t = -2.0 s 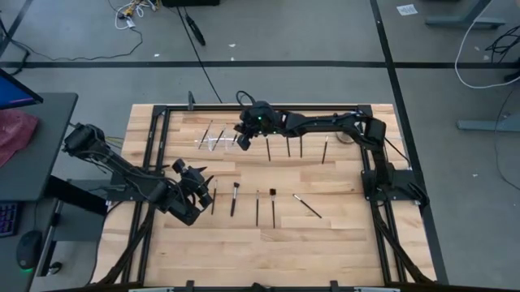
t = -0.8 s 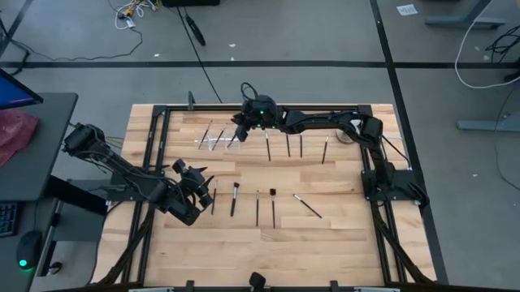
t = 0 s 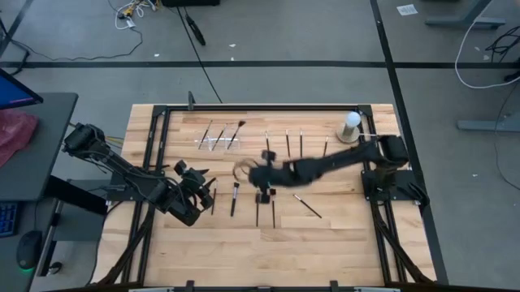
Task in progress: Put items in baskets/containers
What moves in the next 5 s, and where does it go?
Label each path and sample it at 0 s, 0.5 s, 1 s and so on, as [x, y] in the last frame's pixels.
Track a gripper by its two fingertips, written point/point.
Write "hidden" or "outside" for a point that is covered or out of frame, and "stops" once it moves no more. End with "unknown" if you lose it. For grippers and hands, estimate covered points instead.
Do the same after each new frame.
thick makeup brush with silver ferrule: [234, 200] [234, 200] [240, 201] [247, 202] [245, 201] [242, 200] [234, 195] [246, 189] stops
robot's left gripper: [210, 170]/[216, 178] [224, 185]/[229, 192] [229, 187]/[237, 196] [240, 193]/[246, 204] [245, 197]/[250, 207] [237, 201]/[239, 204] [236, 192]/[237, 194] [249, 188]/[249, 190] [252, 194]/[252, 197] [252, 191]/[252, 197] [255, 184]/[256, 195]
robot's right gripper: [252, 176]/[253, 173] [290, 185]/[290, 184] [289, 183]/[289, 182] [288, 181]/[288, 180] [286, 186]/[287, 185] [285, 189]/[286, 188] [283, 190]/[283, 190] [268, 195]/[269, 190] [253, 197]/[254, 189] [255, 193]/[255, 191] [254, 187]/[254, 185]

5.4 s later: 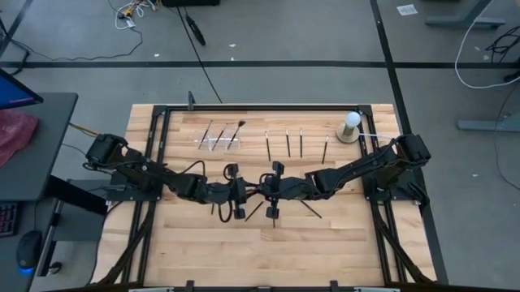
thick makeup brush with silver ferrule: [248, 190] [243, 189] [232, 149] [229, 137] [230, 136] [231, 136] [231, 136] [235, 136] stops
robot's left gripper: [258, 187]/[259, 192] [251, 186]/[252, 188] [242, 146]/[244, 148] [235, 126]/[236, 128] [236, 133]/[238, 135] [235, 132]/[238, 134] [236, 133]/[238, 135] [235, 132]/[239, 136] [237, 129]/[241, 134] [242, 166]/[244, 174] [255, 197]/[257, 205]
robot's right gripper: [254, 188]/[254, 187] [261, 188]/[263, 180] [273, 192]/[275, 184] [275, 193]/[277, 185] [275, 193]/[277, 185] [275, 193]/[277, 186] [275, 193]/[277, 186] [275, 193]/[277, 186] [275, 193]/[277, 185] [276, 195]/[278, 187] [284, 207]/[285, 198]

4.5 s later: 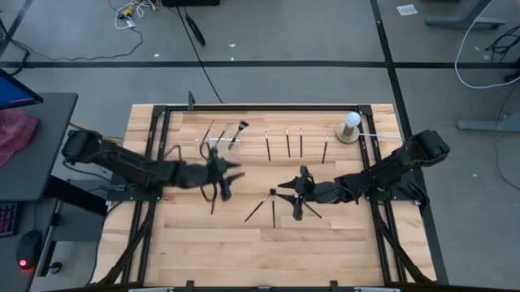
thin black makeup brush: [258, 208] [258, 208] [253, 203] [250, 198] [249, 196] [250, 196] [257, 197] [270, 193] [327, 170] [335, 158] [337, 154]
flat-headed black makeup brush: [273, 208] [273, 208] [273, 208] [273, 208] [273, 208] [273, 208] [273, 208] [276, 208] [290, 205] stops
thin black makeup brush: [307, 206] [307, 206] [307, 206] [307, 206] [307, 206] [307, 206] [307, 206] [308, 205] [315, 201] [326, 192] [335, 187]
robot's left gripper: [242, 166]/[244, 174] [255, 197]/[257, 205] [259, 197]/[261, 204] [252, 198]/[253, 200] [252, 196]/[252, 196] [256, 193]/[256, 194] [265, 197]/[265, 197] [265, 198]/[265, 199] stops
robot's right gripper: [276, 195]/[278, 187] [284, 207]/[285, 198] [285, 209]/[286, 201] [285, 209]/[286, 201] [285, 209]/[285, 201] [284, 209]/[285, 201] [276, 206]/[277, 197] [269, 201]/[270, 194] [275, 195]/[276, 190] [326, 167]/[331, 163] [327, 152]/[334, 147]

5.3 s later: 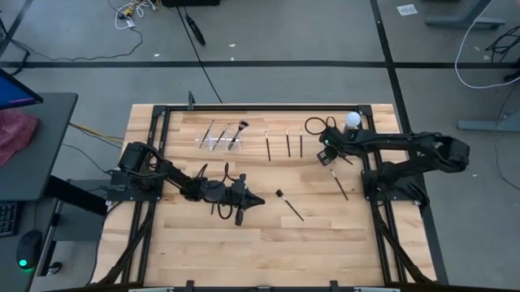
thin black makeup brush: [340, 155] [339, 155] [336, 159] [328, 161] [300, 172] [297, 179] [293, 186] [291, 192] [289, 189] [284, 184] [280, 198]
thin black makeup brush: [339, 185] [344, 183] [346, 182] [345, 183] [344, 191] [343, 194] [343, 197] stops
robot's right gripper: [329, 151]/[335, 147] [328, 152]/[332, 148] [328, 154]/[328, 154] [318, 157]/[318, 157] [293, 161]/[293, 161] [291, 169]/[292, 167] [287, 194]/[288, 185] [286, 191]/[286, 187] [285, 187]/[285, 187] [274, 180]/[275, 180] [269, 202]/[269, 201]

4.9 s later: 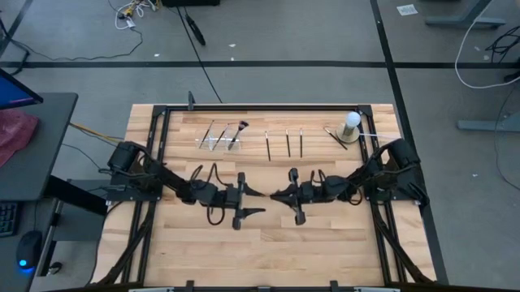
thin black makeup brush: [281, 196] [275, 203] [271, 204] [231, 166] [200, 135] [204, 132] [208, 132] [207, 134] stops
robot's left gripper: [266, 196]/[265, 209] [267, 200]/[267, 209] [267, 204]/[267, 205] [239, 167]/[239, 167] [203, 126]/[203, 127] [205, 128]/[205, 129] [209, 133]/[209, 133] [208, 124]/[212, 128] [208, 118]/[213, 124] [238, 165]/[241, 171] [239, 177]/[241, 183]
robot's right gripper: [271, 198]/[271, 197] [267, 203]/[267, 203] [267, 204]/[267, 203] [277, 190]/[278, 185] [277, 191]/[278, 186] [277, 191]/[278, 186] [277, 191]/[278, 187] [277, 192]/[278, 187] [277, 193]/[278, 188] [292, 202]/[293, 198] [327, 201]/[330, 192]

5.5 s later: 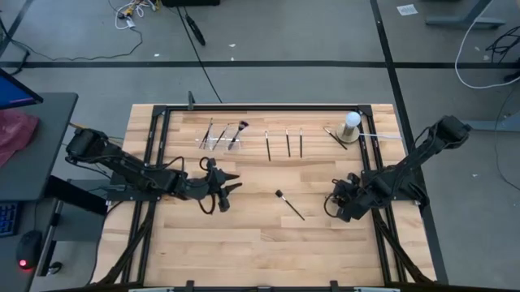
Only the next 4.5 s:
thin black makeup brush: [343, 199] [332, 200] [320, 201] [315, 201] [315, 201] [315, 201] [311, 201] [295, 213] [285, 217] [285, 217]
robot's left gripper: [239, 177]/[242, 183] [239, 177]/[242, 183] [240, 177]/[242, 183] [240, 177]/[242, 183] [240, 177]/[242, 183] [240, 177]/[242, 183] [240, 177]/[242, 184] [262, 196]/[263, 203] [276, 208]/[274, 222] [277, 220]/[275, 230]
robot's right gripper: [333, 201]/[335, 196] [326, 199]/[326, 199] [306, 198]/[306, 198] [306, 204]/[308, 198] [309, 203]/[311, 199] [311, 200]/[311, 200] [303, 199]/[303, 199] [287, 216]/[287, 216] [278, 219]/[278, 219] [278, 220]/[278, 219]

